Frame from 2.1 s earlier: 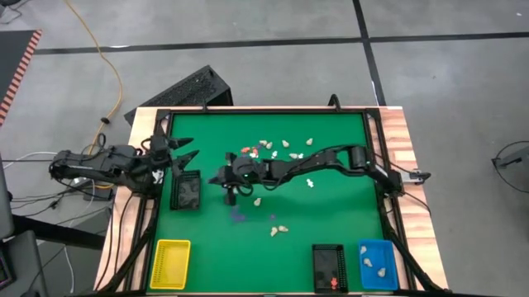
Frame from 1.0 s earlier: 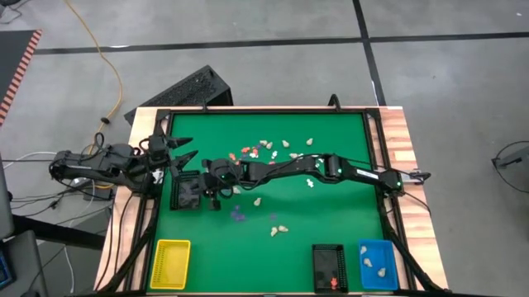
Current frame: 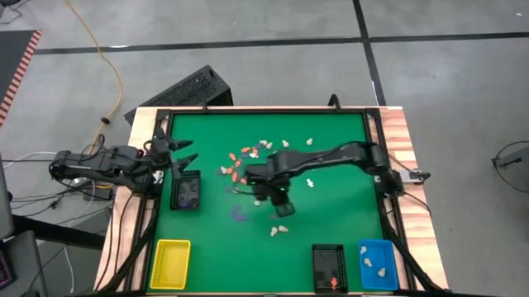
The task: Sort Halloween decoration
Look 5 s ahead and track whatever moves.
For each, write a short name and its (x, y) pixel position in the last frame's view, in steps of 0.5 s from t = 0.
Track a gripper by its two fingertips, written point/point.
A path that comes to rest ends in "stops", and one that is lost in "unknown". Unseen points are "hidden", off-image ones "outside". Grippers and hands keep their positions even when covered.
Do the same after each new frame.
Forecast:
purple bat figure: (274, 217) (274, 217) hidden hidden hidden hidden (232, 185) (218, 177) (193, 183) (185, 186) (184, 189)
robot's right gripper: (277, 206)/(275, 200) (270, 218)/(269, 211) (271, 222)/(270, 209) (272, 217)/(272, 210) (272, 214)/(272, 213) (259, 205)/(259, 205) (230, 181)/(230, 181) (216, 176)/(216, 176) (188, 183)/(188, 183) (184, 186)/(184, 182) (194, 189)/(192, 180)

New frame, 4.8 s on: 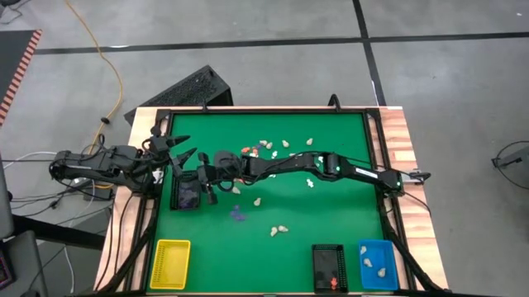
robot's right gripper: (186, 188)/(185, 180) (228, 185)/(226, 177) (273, 183)/(272, 178) (254, 192)/(253, 187) (252, 204)/(249, 192) (255, 209)/(251, 197) (255, 208)/(253, 199) (255, 205)/(254, 201) (256, 199)/(255, 194) (302, 217)/(301, 212) (347, 241)/(348, 236)

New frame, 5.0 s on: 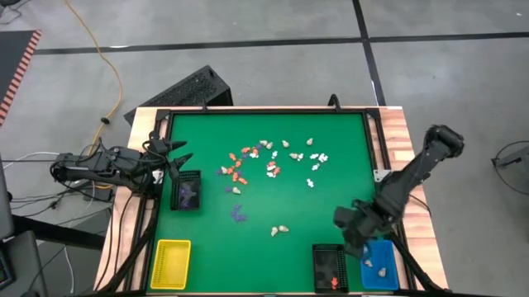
robot's right gripper: (347, 241)/(348, 236) (374, 256)/(377, 252) (380, 258)/(384, 254) (379, 258)/(386, 250) (322, 208)/(328, 198) (283, 170)/(286, 159) (279, 145)/(285, 138) (280, 145)/(287, 140) (284, 143)/(291, 139) (286, 145)/(290, 143) (279, 143)/(282, 141)

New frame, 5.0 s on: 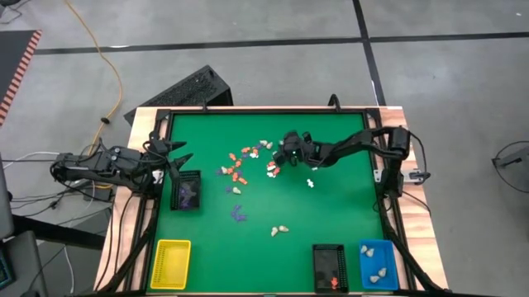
beige skull figure: (283, 144) (286, 151) hidden hidden (367, 259) stops
robot's right gripper: (279, 143)/(282, 141) (281, 152)/(284, 149) (330, 213)/(333, 210) (376, 255)/(380, 252) (380, 263)/(388, 258) (347, 245)/(353, 238) (317, 160)/(325, 155) (305, 143)/(314, 141) (303, 140)/(312, 140) (304, 143)/(313, 143) (306, 145)/(311, 145)

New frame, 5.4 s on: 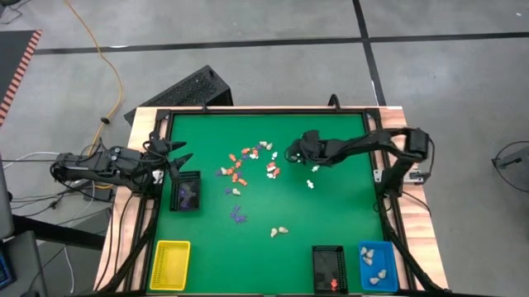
beige skull figure: (368, 261) (368, 261) (368, 261) (368, 261) (368, 271) stops
robot's left gripper: (187, 143)/(193, 154) (187, 144)/(193, 154) (187, 144)/(193, 154) (187, 144)/(193, 154) (187, 143)/(193, 154) (187, 143)/(193, 154) (184, 140)/(191, 150) (179, 133)/(187, 142) (176, 131)/(185, 139) (180, 134)/(188, 143) (183, 138)/(190, 148)
robot's right gripper: (301, 146)/(306, 145) (311, 174)/(315, 172) (361, 228)/(365, 225) (383, 259)/(389, 257) (378, 263)/(389, 257) (354, 252)/(361, 245) (348, 246)/(352, 238) (336, 208)/(342, 199) (329, 188)/(335, 180) (317, 181)/(324, 173) (313, 175)/(321, 168)

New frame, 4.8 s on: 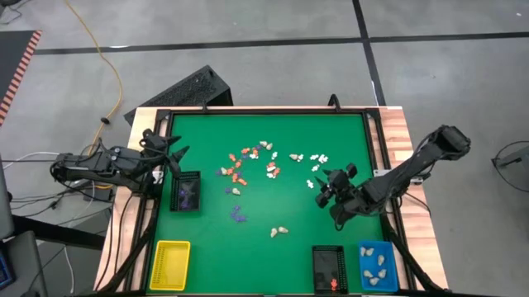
white ghost figure: (310, 183) (310, 183) (310, 183) (308, 183) (299, 181) (275, 174) (245, 179) (209, 203) (190, 226) (188, 246) (185, 253)
robot's left gripper: (182, 137)/(189, 146) (184, 139)/(191, 149) (184, 139)/(191, 149) (184, 139)/(191, 149) (184, 139)/(191, 149) (184, 139)/(191, 149) (184, 139)/(191, 149) (184, 139)/(191, 148) (184, 138)/(191, 148) (184, 137)/(191, 146) (189, 150)/(189, 162)
robot's right gripper: (315, 176)/(322, 169) (312, 174)/(319, 167) (306, 181)/(312, 175) (306, 184)/(310, 181) (300, 182)/(301, 180) (269, 173)/(270, 171) (247, 172)/(248, 170) (203, 203)/(202, 201) (185, 227)/(184, 225) (183, 248)/(181, 246) (183, 250)/(182, 248)

